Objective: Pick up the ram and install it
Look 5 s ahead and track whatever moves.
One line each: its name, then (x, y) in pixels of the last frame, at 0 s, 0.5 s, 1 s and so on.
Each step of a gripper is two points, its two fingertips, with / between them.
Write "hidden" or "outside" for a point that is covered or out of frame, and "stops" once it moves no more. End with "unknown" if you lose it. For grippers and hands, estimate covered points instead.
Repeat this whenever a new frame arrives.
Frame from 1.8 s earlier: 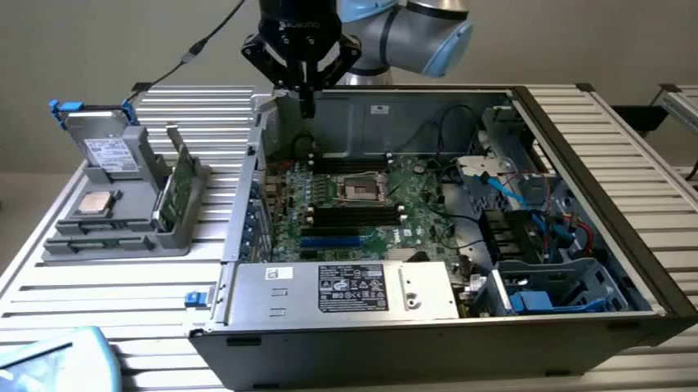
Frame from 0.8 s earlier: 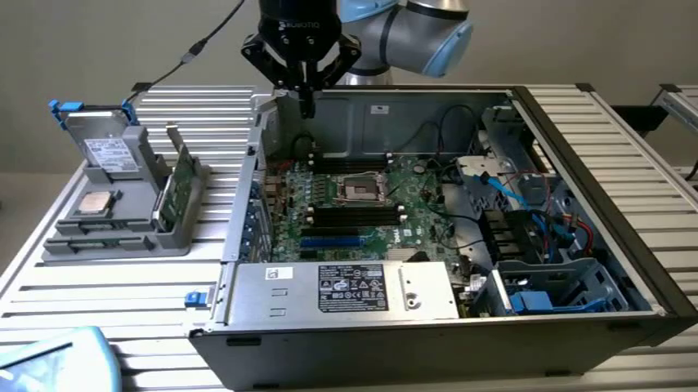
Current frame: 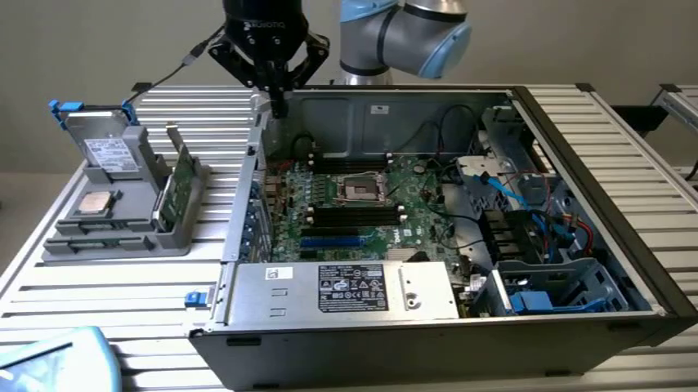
gripper: (284, 114)/(283, 114) (266, 114)/(265, 114) (247, 114)/(247, 114) (229, 114)/(228, 114) (210, 115)/(210, 115) (192, 116)/(191, 116) (173, 120)/(172, 120) (154, 124)/(153, 124) (135, 128)/(135, 128) (117, 134)/(117, 134) (104, 140)/(103, 140)

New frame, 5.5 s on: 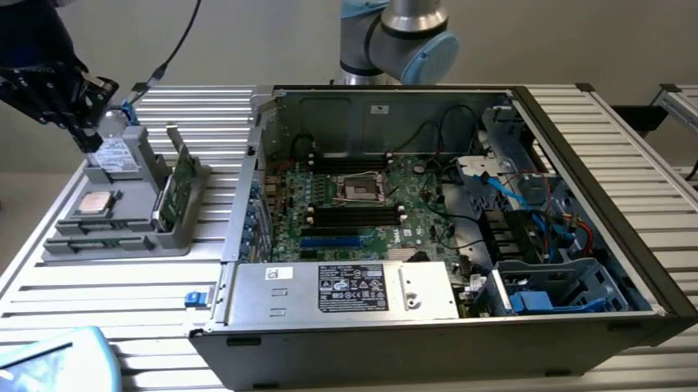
gripper: (94, 146)/(94, 146) (86, 152)/(85, 152) (80, 159)/(79, 159) (74, 167)/(74, 167) (72, 173)/(72, 173) (73, 177)/(72, 177) stops

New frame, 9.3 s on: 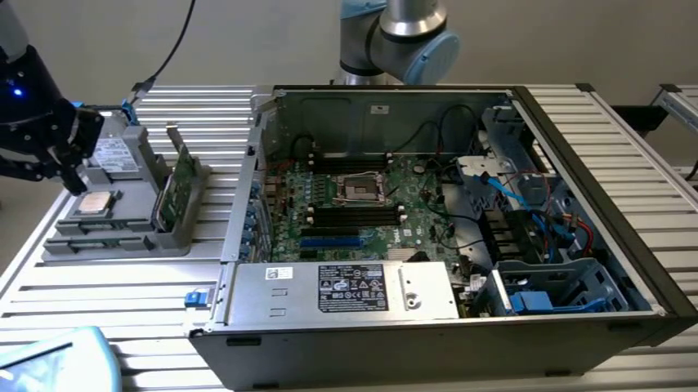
gripper: (77, 189)/(77, 189) (81, 190)/(81, 190) (83, 191)/(82, 191) (84, 192)/(83, 193) (84, 194)/(84, 194) (85, 195)/(84, 195) (86, 196)/(85, 196) stops

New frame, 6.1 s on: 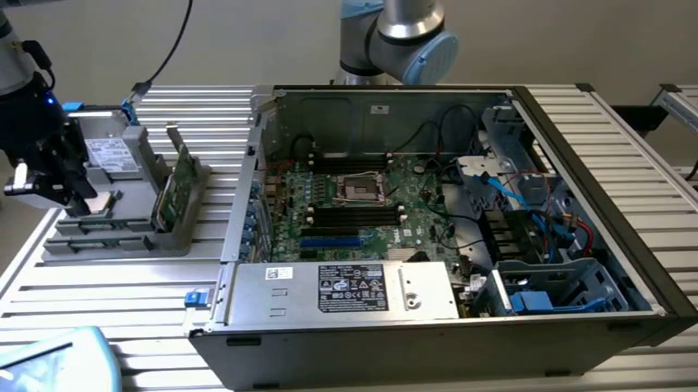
gripper: (87, 198)/(81, 213) (86, 202)/(79, 218) (86, 207)/(80, 222) (87, 211)/(81, 226) (89, 216)/(84, 231) (92, 221)/(86, 236) (94, 226)/(88, 241) (96, 230)/(91, 245) stops

